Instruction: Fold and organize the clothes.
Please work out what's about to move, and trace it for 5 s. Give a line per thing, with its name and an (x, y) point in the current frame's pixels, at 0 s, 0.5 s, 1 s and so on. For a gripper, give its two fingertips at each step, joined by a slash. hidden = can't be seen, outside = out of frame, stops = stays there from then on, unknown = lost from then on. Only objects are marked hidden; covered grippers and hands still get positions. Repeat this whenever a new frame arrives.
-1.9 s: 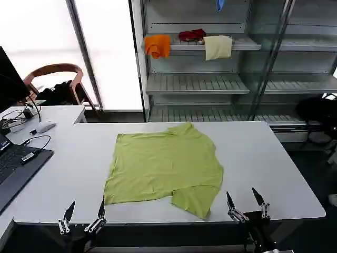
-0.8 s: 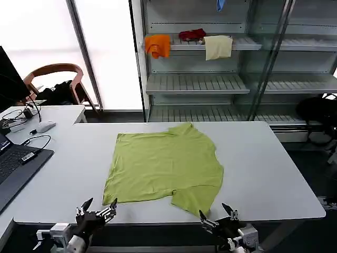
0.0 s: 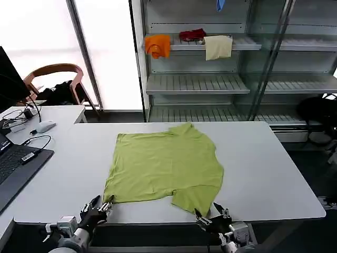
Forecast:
green T-shirt: (166, 169) (165, 168) (165, 167) (165, 162) (165, 154) stops
robot's left gripper: (108, 198)/(108, 198) (109, 198)/(109, 198) (109, 192)/(109, 192) (110, 175)/(111, 175) (110, 160)/(111, 160) (113, 159)/(114, 159) (105, 157)/(123, 155) (98, 157)/(117, 156) (103, 166)/(121, 166) (105, 168)/(119, 167) (115, 171)/(115, 171)
robot's right gripper: (202, 205)/(202, 205) (202, 196)/(202, 196) (204, 183)/(204, 183) (202, 164)/(202, 164) (201, 151)/(201, 151) (201, 150)/(201, 150) (197, 153)/(214, 148) (205, 153)/(222, 148) (208, 167)/(225, 162) (207, 168)/(221, 164) (213, 168)/(214, 168)

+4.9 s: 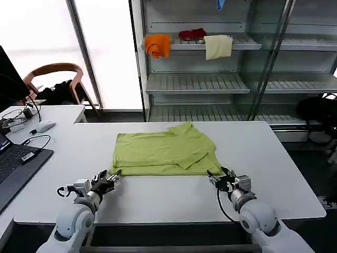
green T-shirt: (166, 153) (166, 153) (164, 158) (162, 165) (161, 182) (161, 189) stops
robot's left gripper: (113, 170)/(116, 170) (117, 173)/(117, 173) (114, 171)/(114, 171) (101, 184)/(101, 184) (83, 208)/(106, 206) (75, 217)/(99, 216) (72, 187)/(97, 187) (93, 162)/(112, 163) (100, 157)/(117, 158) (105, 159)/(115, 159) (110, 163)/(110, 163)
robot's right gripper: (212, 168)/(214, 168) (214, 167)/(214, 167) (216, 168)/(216, 168) (219, 187)/(219, 187) (211, 212)/(229, 203) (217, 208)/(237, 199) (212, 168)/(230, 160) (185, 144)/(199, 137) (179, 146)/(192, 139) (177, 148)/(187, 143) (182, 149)/(182, 149)

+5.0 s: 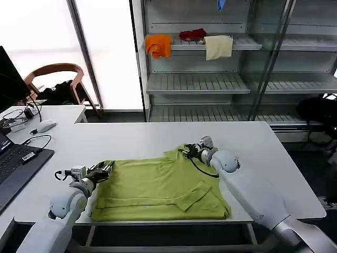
green T-shirt: (161, 188) (161, 186) (161, 184) (160, 185) (160, 191) (161, 195) stops
robot's left gripper: (110, 163)/(110, 163) (111, 158)/(111, 158) (108, 153)/(108, 153) (104, 159)/(104, 159) (104, 173)/(104, 173) (104, 183)/(104, 183) (95, 185)/(114, 189) (91, 180)/(111, 186) (82, 178)/(104, 183) (87, 187)/(109, 186) (95, 194)/(115, 191)
robot's right gripper: (182, 149)/(182, 149) (181, 143)/(181, 143) (181, 137)/(181, 137) (186, 147)/(186, 147) (194, 158)/(194, 158) (198, 169)/(198, 169) (191, 183)/(206, 172) (202, 177)/(219, 170) (222, 165)/(241, 160) (232, 167)/(253, 162) (238, 172)/(259, 167)

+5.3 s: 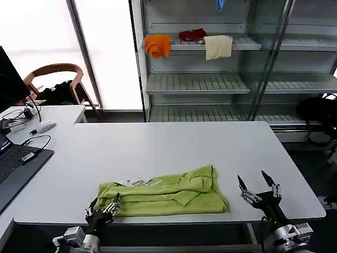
green T-shirt: (163, 196) (160, 195) (152, 193) (118, 190) (117, 188) (127, 189) (129, 190) stops
robot's left gripper: (108, 195)/(111, 194) (113, 194)/(113, 194) (98, 186)/(98, 186) (56, 170)/(56, 170) (81, 161)/(81, 161) (128, 171)/(129, 171) (134, 176)/(154, 181) (140, 168)/(161, 175) (106, 173)/(127, 175) (97, 189)/(116, 188) (107, 185)/(113, 184)
robot's right gripper: (239, 173)/(260, 169) (240, 174)/(260, 170) (239, 172)/(259, 168) (237, 171)/(258, 167) (237, 171)/(257, 167) (235, 170)/(256, 167) (235, 170)/(255, 166) (232, 170)/(253, 166) (233, 169)/(253, 165) stops

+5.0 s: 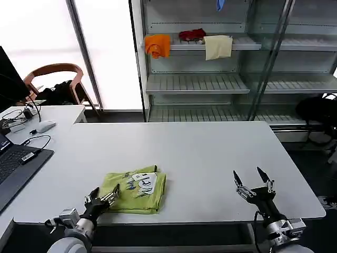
green T-shirt: (131, 191) (132, 191) (109, 185) (80, 176) (76, 172) (100, 173) (124, 176) (129, 177) stops
robot's left gripper: (107, 185)/(113, 184) (113, 187)/(113, 187) (103, 177)/(103, 177) (59, 157)/(59, 157) (73, 150)/(73, 150) (123, 166)/(124, 166) (141, 155)/(159, 164) (138, 141)/(159, 149) (102, 145)/(126, 152) (95, 152)/(120, 159) (94, 154)/(118, 161)
robot's right gripper: (235, 168)/(255, 165) (234, 168)/(255, 164) (234, 167)/(254, 164) (232, 165)/(252, 162) (233, 167)/(253, 164) (230, 167)/(250, 163) (227, 164)/(248, 161) (210, 162)/(230, 157) (168, 167)/(186, 163) (154, 171)/(163, 169) (154, 174)/(154, 174)

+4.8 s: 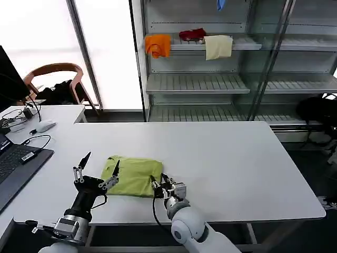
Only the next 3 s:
green T-shirt: (130, 177) (131, 176) (156, 170) (166, 169) (170, 169) stops
robot's left gripper: (94, 153)/(118, 160) (94, 155)/(118, 161) (95, 157)/(119, 163) (93, 161)/(117, 166) (96, 175)/(119, 178) (93, 179)/(117, 181) (88, 186)/(112, 187)
robot's right gripper: (155, 174)/(155, 174) (155, 170)/(155, 170) (171, 164)/(188, 162) (212, 154)/(229, 151) (250, 162)/(273, 161) (255, 173)/(280, 172) (251, 183)/(277, 181)

